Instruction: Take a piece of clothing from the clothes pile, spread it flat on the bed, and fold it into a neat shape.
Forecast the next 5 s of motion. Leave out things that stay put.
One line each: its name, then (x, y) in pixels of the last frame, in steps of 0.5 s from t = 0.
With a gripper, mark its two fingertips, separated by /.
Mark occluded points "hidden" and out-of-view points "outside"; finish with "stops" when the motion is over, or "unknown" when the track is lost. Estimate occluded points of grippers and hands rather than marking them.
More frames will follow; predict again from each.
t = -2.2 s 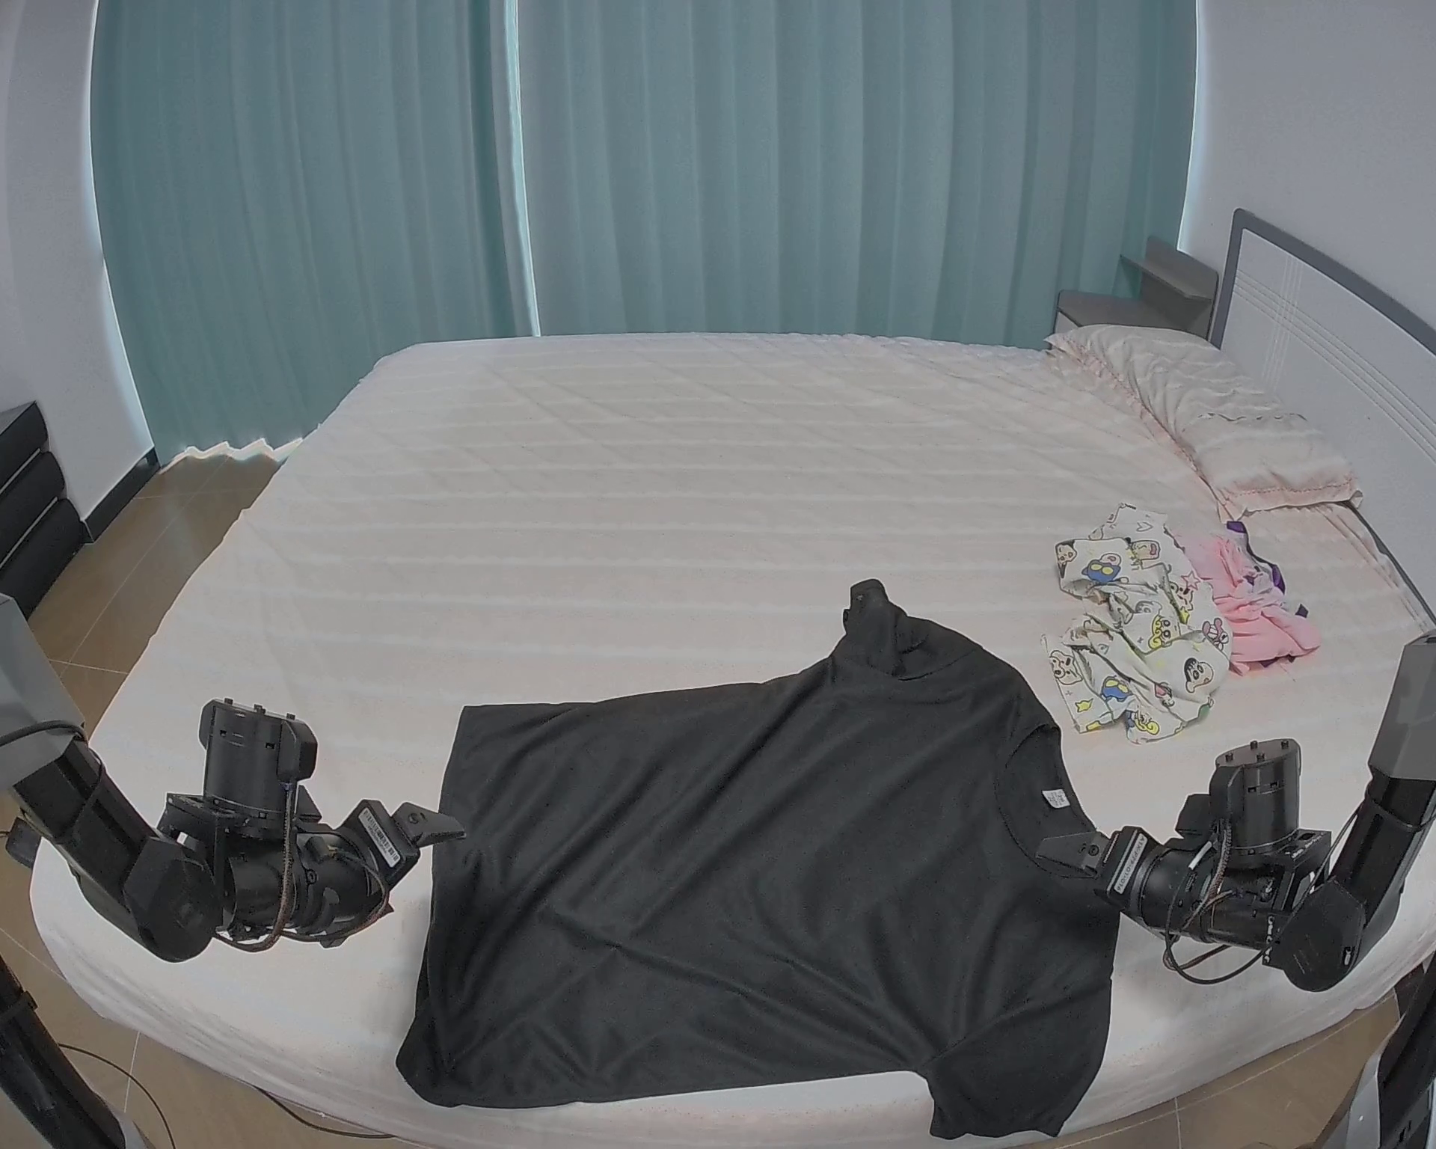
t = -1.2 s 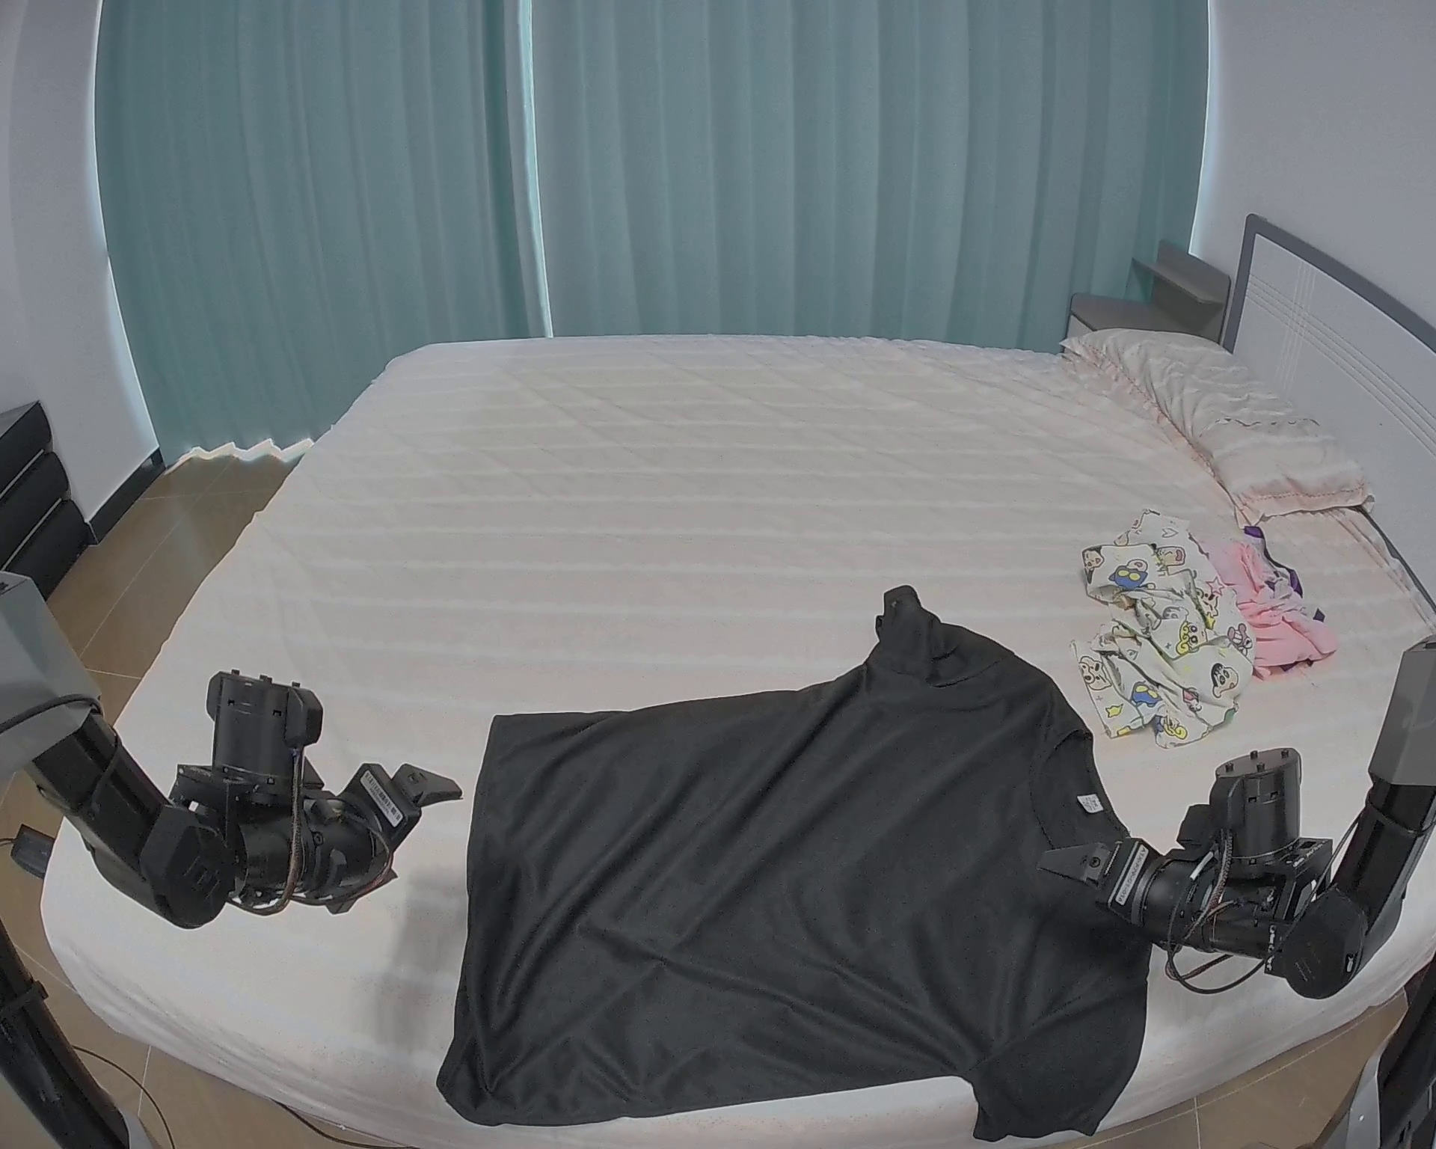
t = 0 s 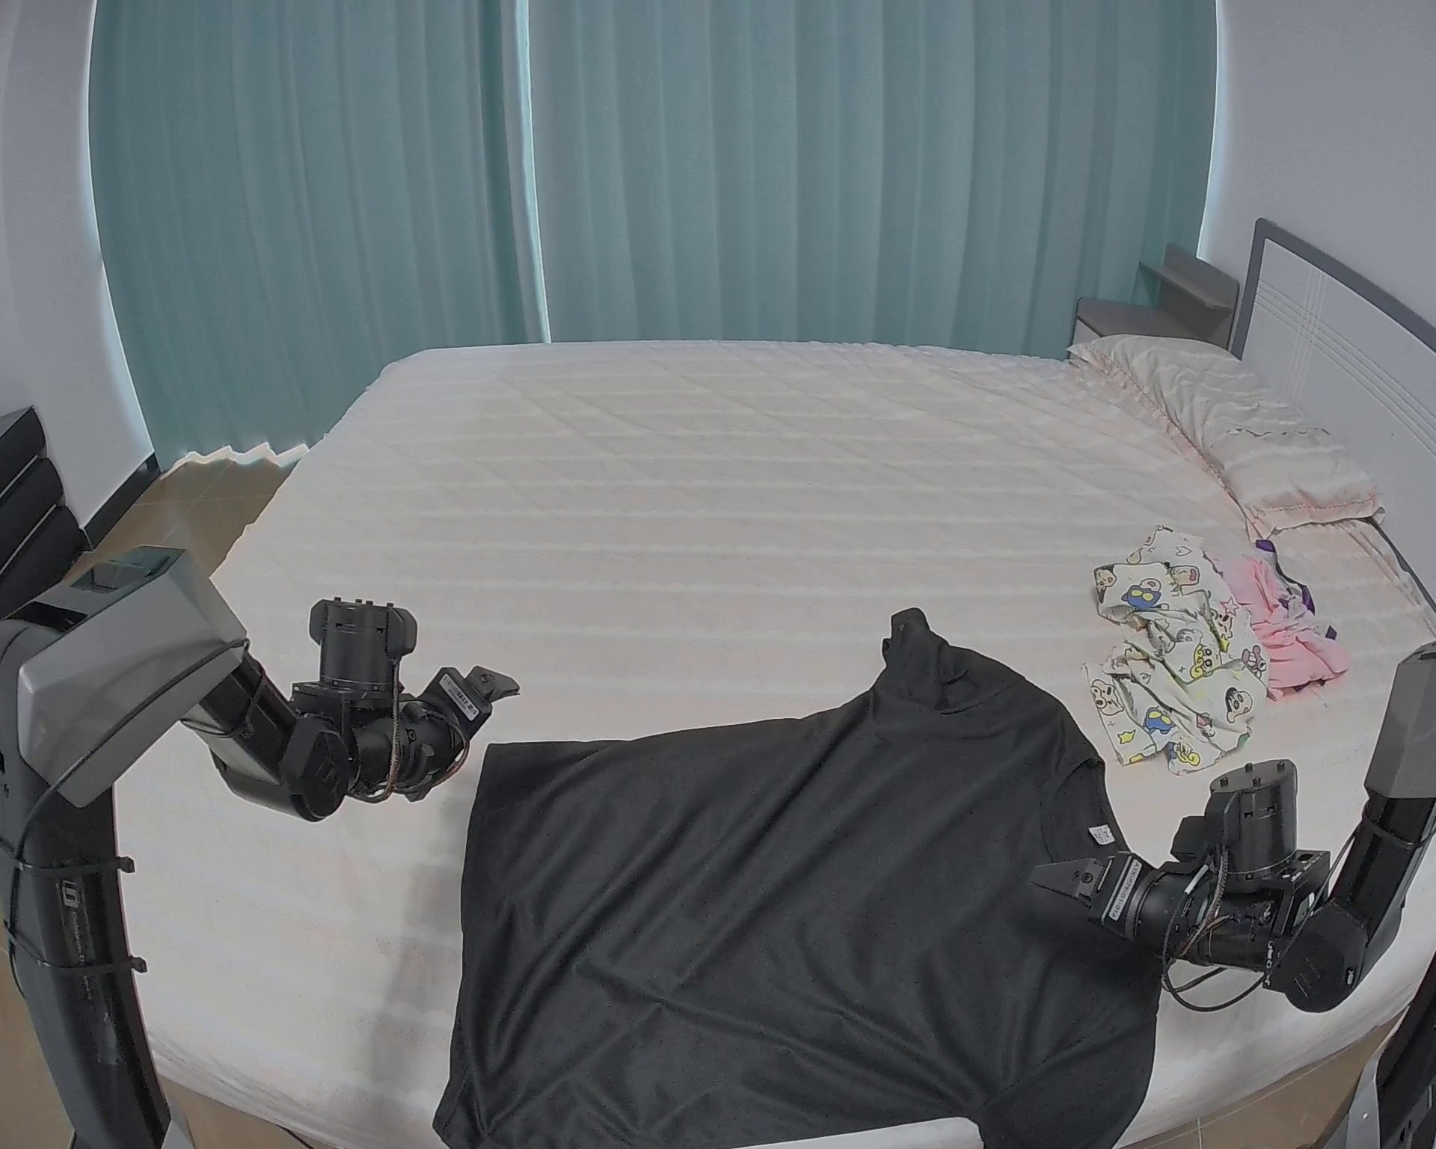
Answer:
robot's left gripper: (454, 761)/(514, 690) (470, 752)/(536, 699) (500, 746)/(518, 732) (484, 705)/(488, 701) (462, 668)/(466, 665) (435, 678)/(470, 649) (414, 733)/(474, 675) (411, 831)/(469, 760) (424, 875)/(476, 800) (428, 898)/(481, 824) (429, 903)/(482, 828)
robot's right gripper: (1037, 873)/(1104, 915) (1029, 885)/(1099, 924) (1029, 885)/(1098, 925) (1030, 885)/(1099, 925) (1034, 880)/(1102, 921) (1051, 857)/(1116, 902) (1079, 803)/(1135, 858) (1062, 665)/(1114, 733) (963, 639)/(1034, 679) (945, 647)/(1022, 661) (918, 640)/(995, 654)

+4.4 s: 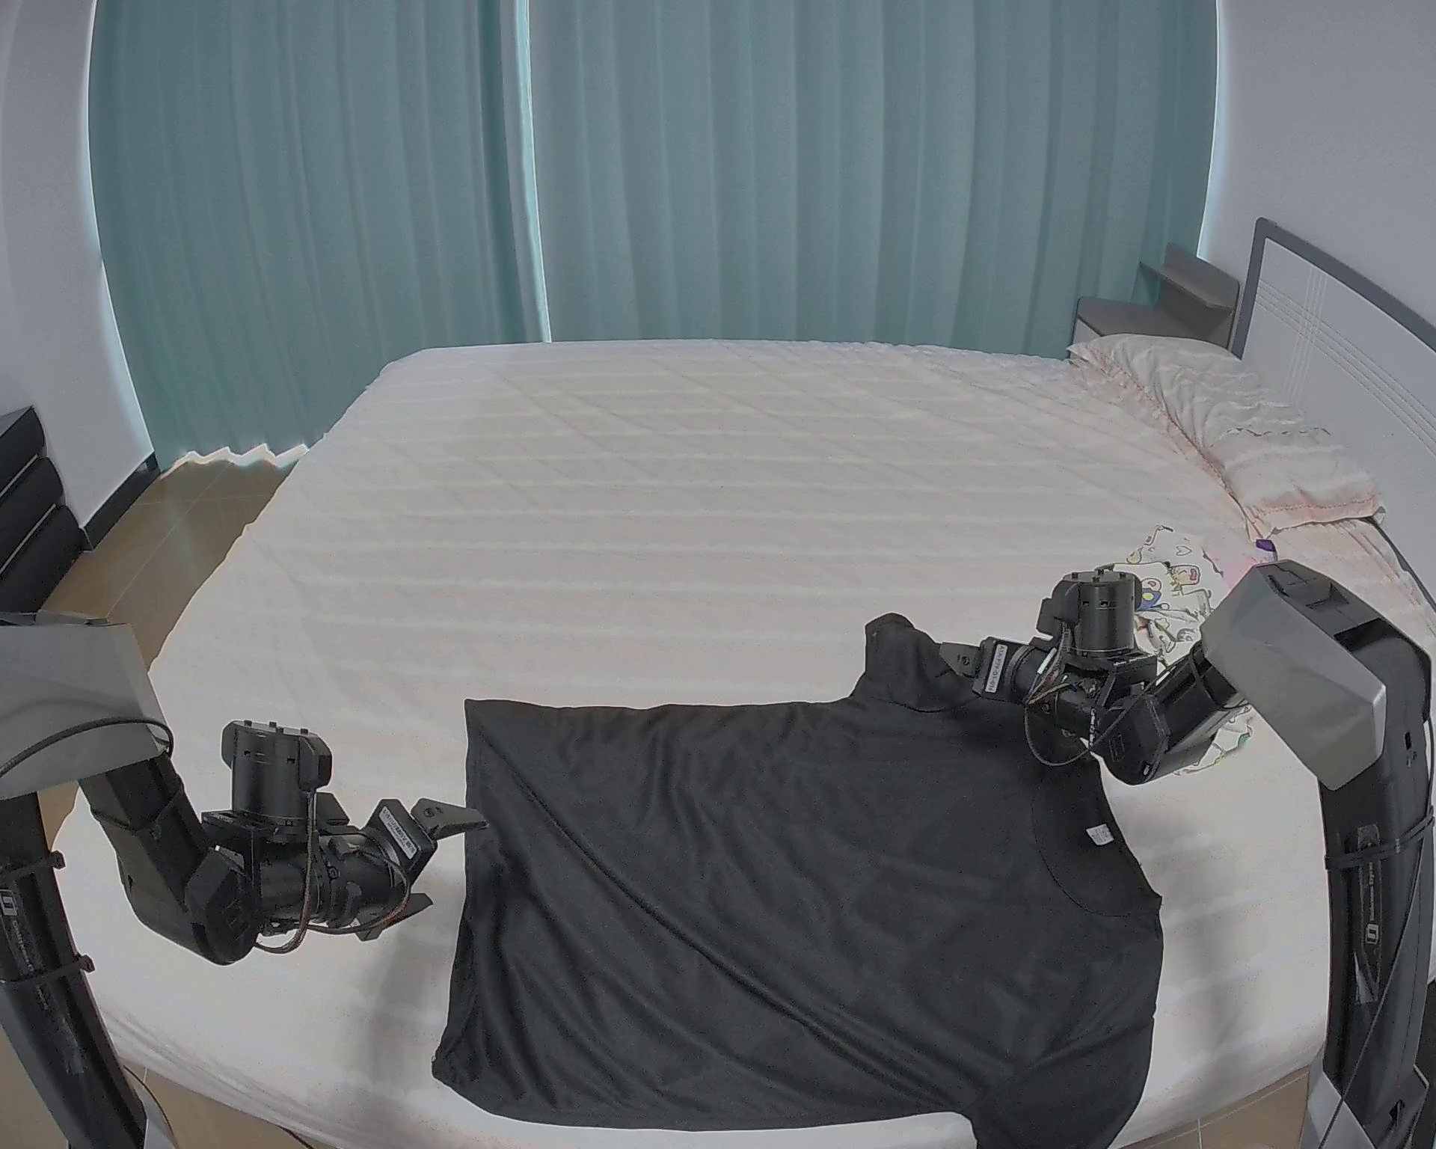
black T-shirt: (810, 904) (810, 904) (812, 902) (815, 897) (817, 895) (815, 899) (814, 875) (809, 809) (808, 790) (808, 783) (794, 795)
robot's left gripper: (427, 896)/(480, 821) (429, 902)/(482, 828) (429, 903)/(482, 829) (429, 904)/(482, 830) (429, 904)/(482, 830) (429, 905)/(482, 830) (429, 910)/(485, 837) (418, 964)/(485, 900) (435, 956)/(515, 901) (447, 943)/(517, 897) (439, 971)/(444, 969)
robot's right gripper: (949, 646)/(1026, 661) (920, 638)/(998, 652) (924, 650)/(970, 660) (972, 618)/(975, 619) (966, 588)/(974, 592) (947, 589)/(1019, 619) (1005, 668)/(1075, 714) (1066, 749)/(1122, 814) (1071, 770)/(1124, 836) (1070, 771)/(1123, 838) (1069, 792)/(1126, 854)

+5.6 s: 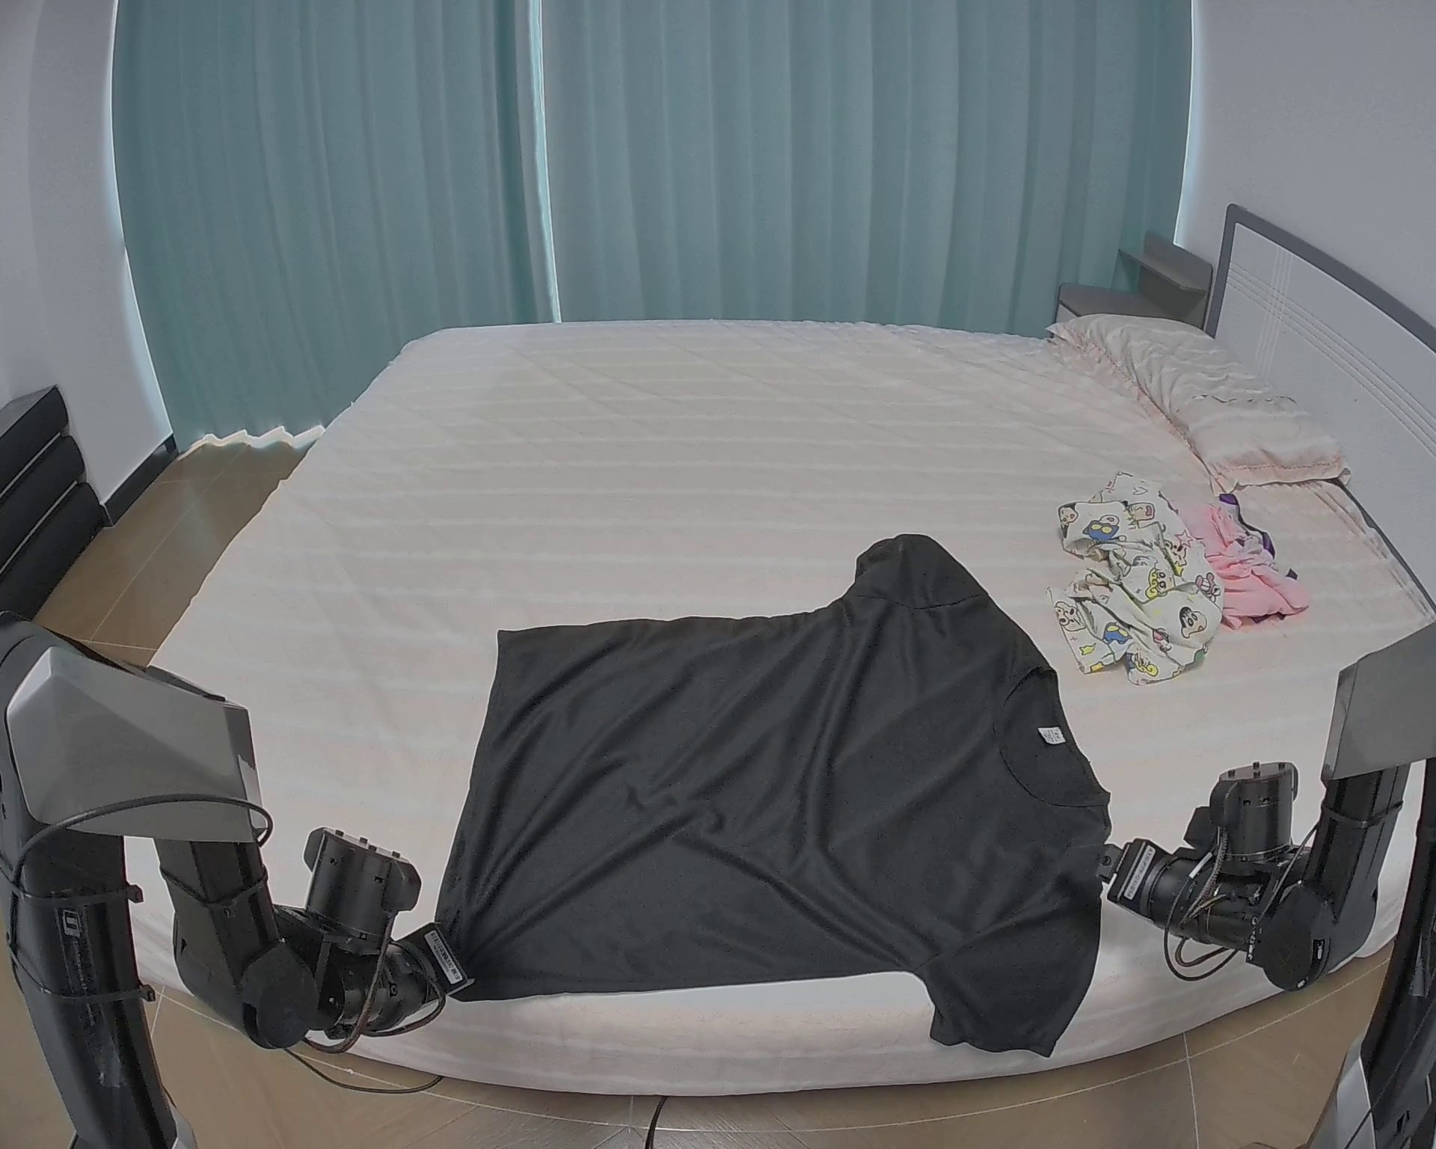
robot's left gripper: (442, 975)/(447, 972) (447, 963)/(451, 959) (446, 963)/(451, 959) (446, 961)/(451, 958) (446, 963)/(451, 959) (446, 963)/(451, 959) (446, 963)/(451, 960) (446, 963)/(451, 960) (446, 962)/(451, 959) (430, 946)/(434, 943) (411, 960)/(416, 958)
robot's right gripper: (1070, 852)/(1135, 891) (1052, 865)/(1114, 896) (1079, 822)/(1082, 824) (1066, 761)/(1071, 764) (1078, 736)/(1132, 772) (1063, 838)/(1121, 873) (1028, 941)/(1092, 967) (1020, 955)/(1070, 976) (1077, 973)/(1080, 975) (1101, 1022)/(1106, 1023) (1092, 1053)/(1097, 1053)

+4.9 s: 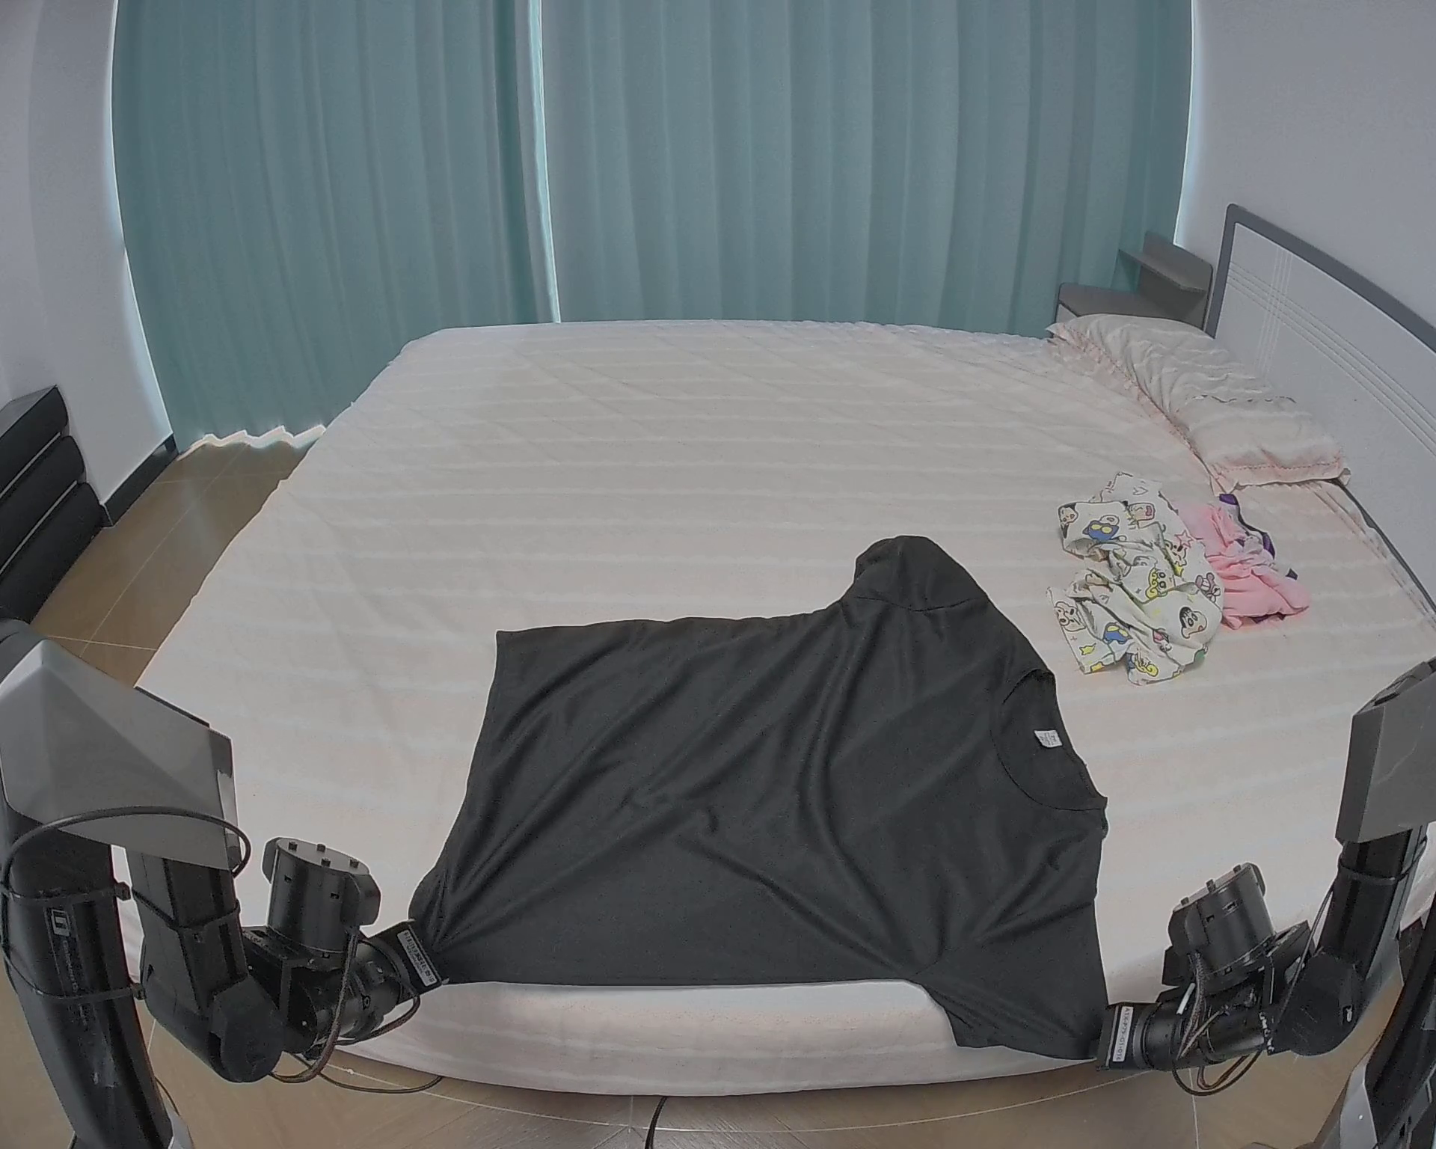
black T-shirt: (788, 806) (770, 815) (767, 804) (764, 794) (763, 781) (764, 767) (766, 754) stops
robot's left gripper: (413, 957)/(418, 955) (378, 948)/(383, 946) (377, 971)/(383, 970) (383, 899)/(388, 897) (384, 880)/(389, 878) (403, 823)/(408, 820) (401, 781)/(406, 776) (389, 814)/(393, 810) (377, 857)/(382, 854) (392, 794)/(397, 790) (417, 751)/(422, 748)
robot's right gripper: (1096, 1049)/(1101, 1049) (1074, 1080)/(1079, 1080) (1056, 1076)/(1061, 1075) (1078, 923)/(1083, 924) (1073, 811)/(1078, 813) (1087, 758)/(1092, 760) (1108, 710)/(1112, 713) (1121, 726)/(1125, 728) (1129, 769)/(1133, 771) (1115, 721)/(1119, 723) (1093, 699)/(1097, 702)

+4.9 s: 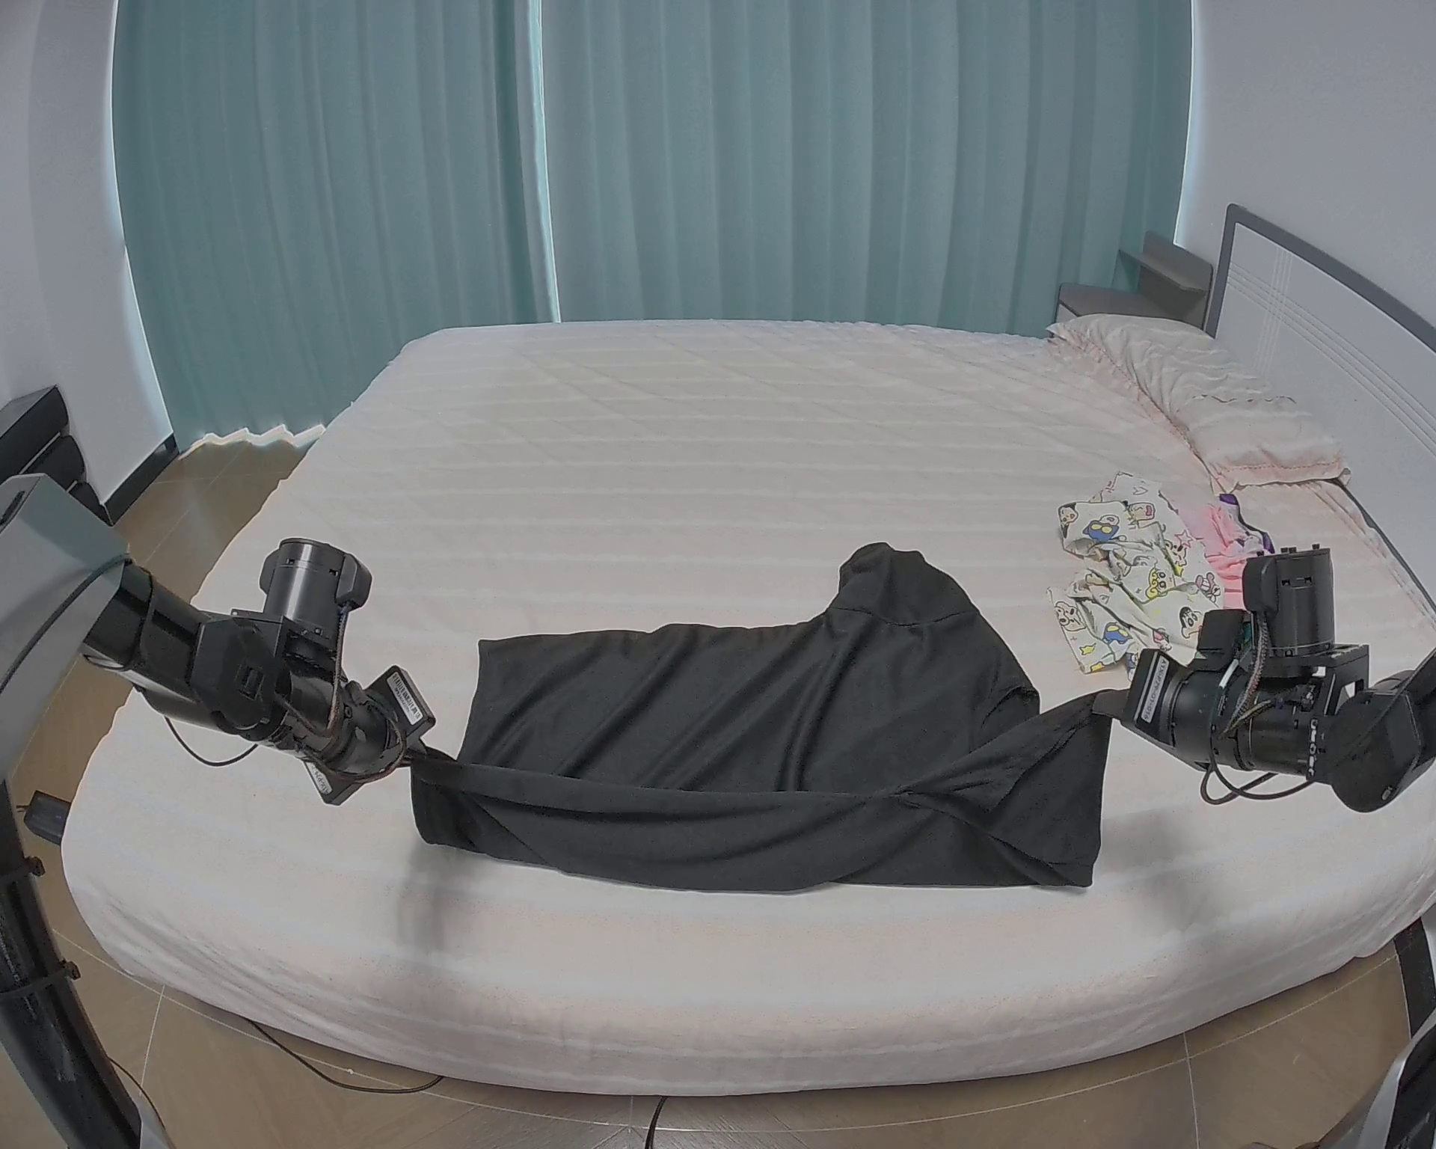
robot's left gripper: (412, 758)/(417, 754) (439, 748)/(444, 745) (458, 749)/(462, 746) (409, 776)/(475, 711) (372, 822)/(435, 751) (380, 870)/(439, 794) (394, 880)/(447, 800) (393, 891)/(446, 811) (393, 891)/(446, 811) (393, 890)/(445, 810) (395, 878)/(442, 794)
robot's right gripper: (1098, 702)/(1103, 705) (1074, 710)/(1078, 712) (1052, 727)/(1056, 729) (1052, 740)/(1056, 742) (1068, 784)/(1072, 786) (1042, 850)/(1115, 878) (1017, 788)/(1087, 835) (991, 768)/(1054, 819) (1026, 783)/(1030, 786) (1019, 770)/(1054, 799) (1060, 748)/(1116, 804)

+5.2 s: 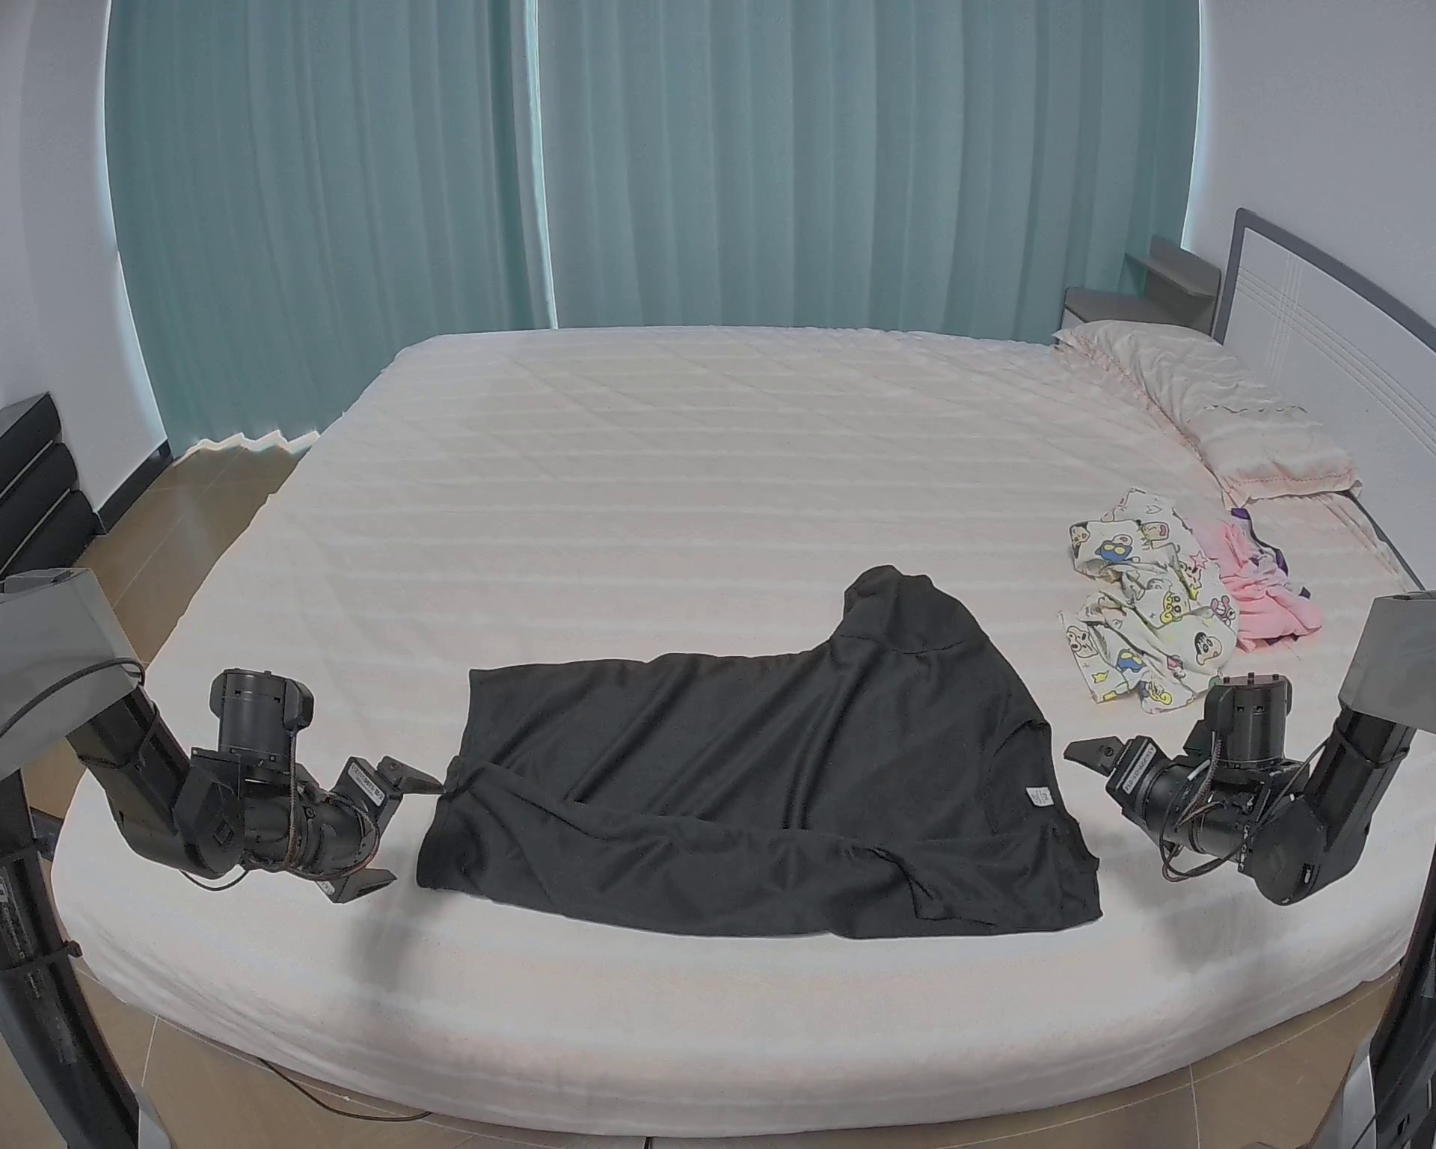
black T-shirt: (770, 788) (771, 823) (772, 844) stops
robot's left gripper: (393, 875)/(439, 790) (388, 866)/(448, 800) (401, 916)/(471, 870) (421, 937)/(426, 936) (391, 959)/(396, 958) (354, 955)/(419, 940) (371, 862)/(439, 815) (414, 884)/(485, 841) (440, 858)/(443, 855) (420, 850)/(423, 847) (418, 847)/(422, 844)
robot's right gripper: (1070, 750)/(1125, 807) (1066, 771)/(1122, 827) (1055, 784)/(1112, 837) (1054, 788)/(1112, 841) (1055, 788)/(1113, 841) (1055, 788)/(1113, 841) (1055, 789)/(1113, 842) (1053, 792)/(1111, 845) (1031, 828)/(1089, 872) (1017, 867)/(1080, 881) (1033, 897)/(1045, 899)

